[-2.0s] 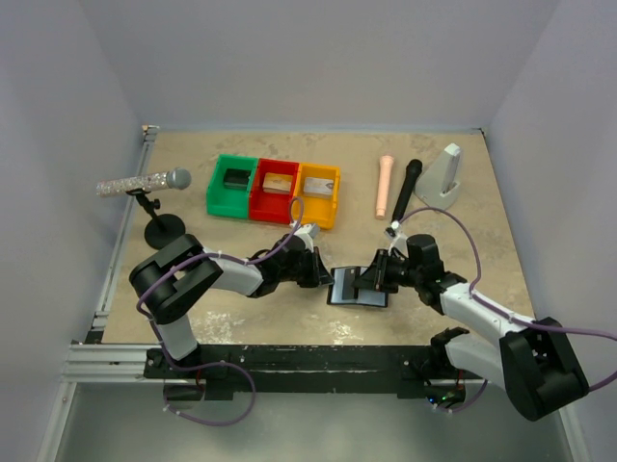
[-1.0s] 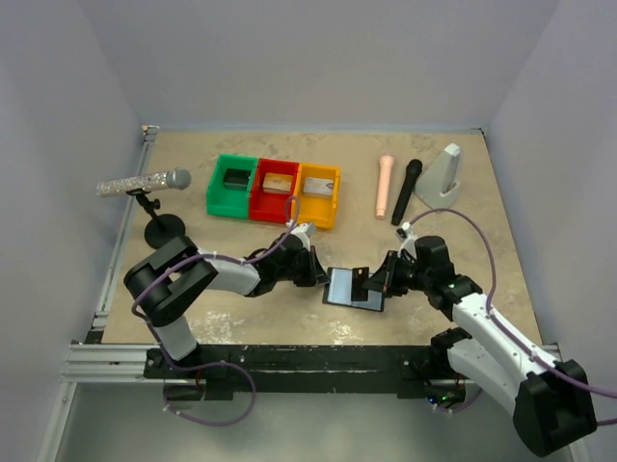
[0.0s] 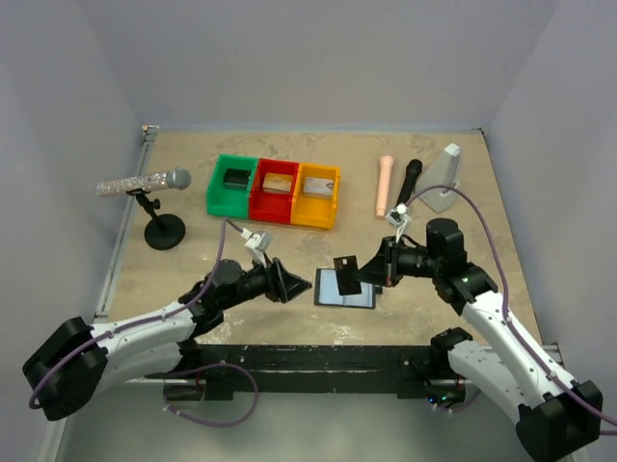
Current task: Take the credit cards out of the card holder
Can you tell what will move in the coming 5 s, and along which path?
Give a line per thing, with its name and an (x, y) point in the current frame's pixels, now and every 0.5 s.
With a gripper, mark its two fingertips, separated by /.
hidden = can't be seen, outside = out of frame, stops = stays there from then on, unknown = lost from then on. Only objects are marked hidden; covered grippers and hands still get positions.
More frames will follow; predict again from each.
black credit card: (347, 275) (339, 281) (331, 288) (330, 288) (328, 290) (327, 287) (291, 240) (260, 222) (255, 222) (258, 223) (263, 223)
joined green, red and yellow bins: (274, 192) (274, 192) (274, 192) (274, 192) (274, 192) (274, 192) (274, 192) (274, 192) (274, 192) (274, 192) (285, 200)
stack of black cards: (236, 179) (236, 179) (236, 179) (236, 179) (236, 179) (236, 179) (236, 179) (236, 179) (236, 179) (237, 179) (245, 188)
robot's left gripper: (301, 278)/(310, 283) (313, 280)/(315, 288) (314, 278)/(315, 284) (315, 282)/(316, 286) (315, 283)/(316, 288) (317, 287)/(317, 287) (288, 243)/(288, 243) (246, 226)/(246, 226) (248, 228)/(248, 228) (250, 227)/(250, 227) (255, 229)/(255, 229)
robot's right gripper: (353, 276)/(353, 276) (342, 283)/(342, 283) (336, 287)/(336, 287) (335, 287)/(335, 287) (334, 289)/(334, 289) (333, 289)/(333, 289) (338, 283)/(347, 275) (346, 256)/(363, 254) (328, 203)/(351, 205) (328, 202)/(345, 203) (343, 212)/(347, 212)

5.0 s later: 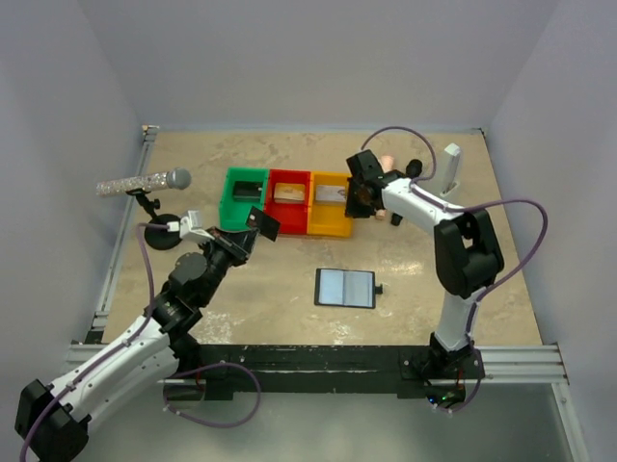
black credit card: (263, 223) (269, 220) (269, 206) (276, 195) stops
joined green, red and yellow bins: (287, 202) (310, 205) (316, 205) stops
stack of black cards: (247, 191) (271, 193) (278, 191) stops
stack of gold cards: (289, 193) (314, 196) (319, 196) stops
stack of silver cards: (331, 194) (355, 203) (360, 204) stops
robot's left gripper: (256, 229)/(256, 229) (262, 228)/(262, 228) (263, 210)/(263, 210) (264, 196)/(264, 196) (272, 195)/(272, 195) (274, 193)/(274, 193) (274, 192)/(274, 192) (274, 196)/(275, 194) (273, 196)/(275, 193) (272, 197)/(275, 194) (276, 201)/(276, 201)
robot's right gripper: (350, 215)/(353, 216) (375, 227)/(378, 228) (372, 230)/(387, 234) (370, 226)/(386, 229) (373, 255)/(387, 256) (373, 258)/(387, 258) (371, 261)/(385, 261) (371, 262)/(385, 262) (371, 264)/(385, 265) stops

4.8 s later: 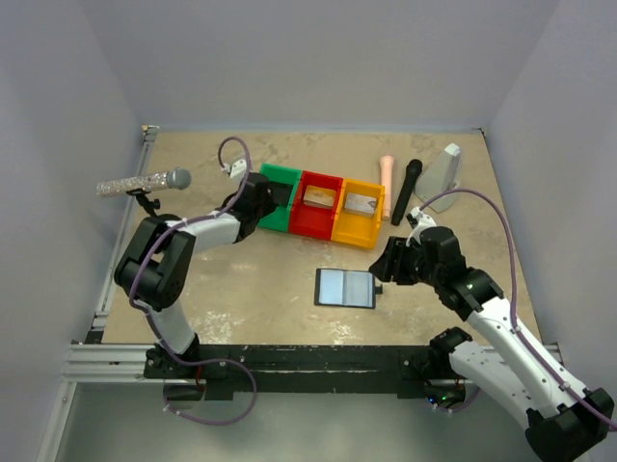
black credit card: (277, 195) hidden hidden hidden (277, 200) (273, 209) (272, 213) hidden hidden (272, 213) (272, 213)
robot's left gripper: (271, 200)/(271, 200) (276, 200)/(276, 200) (276, 207)/(276, 207) (274, 206)/(274, 206) (276, 200)/(276, 200) (277, 189)/(277, 189) (268, 194)/(268, 194) (289, 217)/(291, 217) (294, 261)/(298, 261) (296, 264)/(308, 265) (318, 270)/(324, 271)
robot's right gripper: (370, 268)/(385, 269) (370, 268)/(385, 269) (369, 270)/(383, 270) (367, 268)/(381, 268) (367, 268)/(381, 268) (366, 268)/(380, 269) (366, 268)/(380, 269) (370, 271)/(390, 272) (373, 286)/(391, 288) (378, 287)/(383, 288) (380, 278)/(380, 278)

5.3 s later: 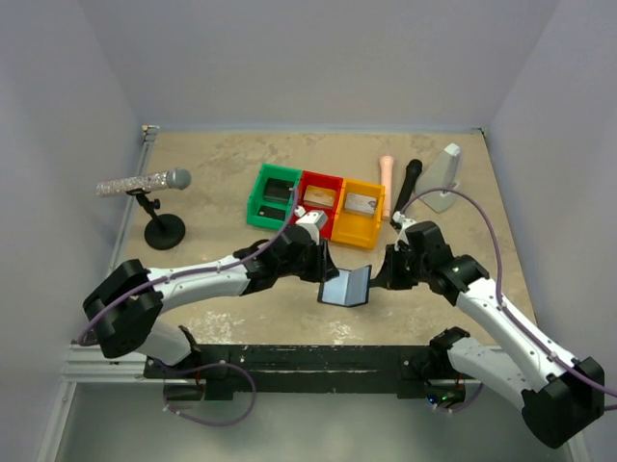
robot's left gripper: (331, 272)/(338, 273) (348, 273)/(356, 275) (354, 279)/(363, 282) (352, 282)/(360, 285) (345, 277)/(354, 280) (337, 270)/(348, 274) (332, 268)/(343, 272) (329, 276)/(340, 279) (326, 280)/(338, 283) (327, 281)/(338, 284) (333, 284)/(344, 287)

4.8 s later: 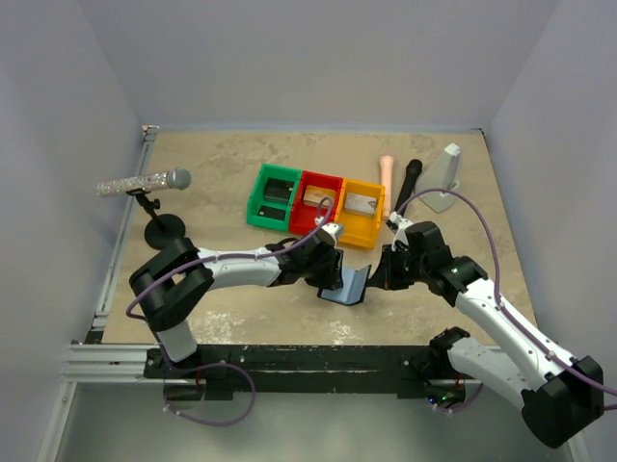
robot's left gripper: (331, 283)/(342, 286) (345, 289)/(355, 292) (343, 283)/(354, 287) (313, 284)/(331, 287) (313, 283)/(332, 287) (316, 284)/(334, 288) (323, 286)/(339, 290) (332, 288)/(346, 292) (339, 285)/(352, 289) (347, 282)/(360, 287) (353, 281)/(366, 286)

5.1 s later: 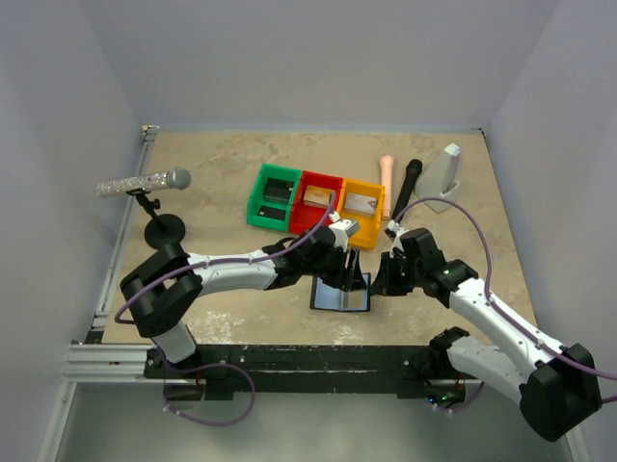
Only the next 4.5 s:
robot's left gripper: (353, 281)/(366, 286) (340, 278)/(355, 283) (332, 282)/(350, 288) (315, 267)/(345, 275) (318, 282)/(346, 294) (326, 283)/(354, 300) (330, 283)/(357, 301) (331, 284)/(358, 301) (332, 284)/(359, 302) (328, 287)/(355, 304)

